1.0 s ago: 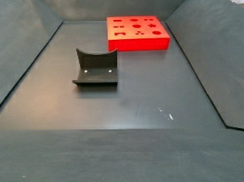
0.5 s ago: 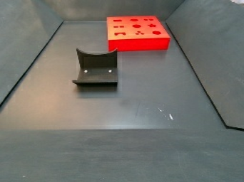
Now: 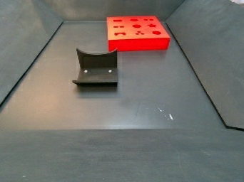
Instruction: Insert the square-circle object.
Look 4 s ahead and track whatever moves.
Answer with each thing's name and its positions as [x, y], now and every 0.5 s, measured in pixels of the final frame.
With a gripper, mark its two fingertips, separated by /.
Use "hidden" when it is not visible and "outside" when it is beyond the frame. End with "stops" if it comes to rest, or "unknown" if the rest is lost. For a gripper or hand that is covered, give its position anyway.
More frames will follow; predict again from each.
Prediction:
blue two-pronged square-circle peg: hidden [134, 2] [146, 5] [146, 5] [147, 6] [148, 7] [151, 9] [151, 13] [151, 18]
robot gripper: outside outside [141, 1]/[153, 3] [141, 2]/[153, 3] [142, 2]/[153, 4] [143, 4]/[155, 6] [146, 7]/[157, 9] [146, 12]/[157, 13] [145, 19]/[156, 20]

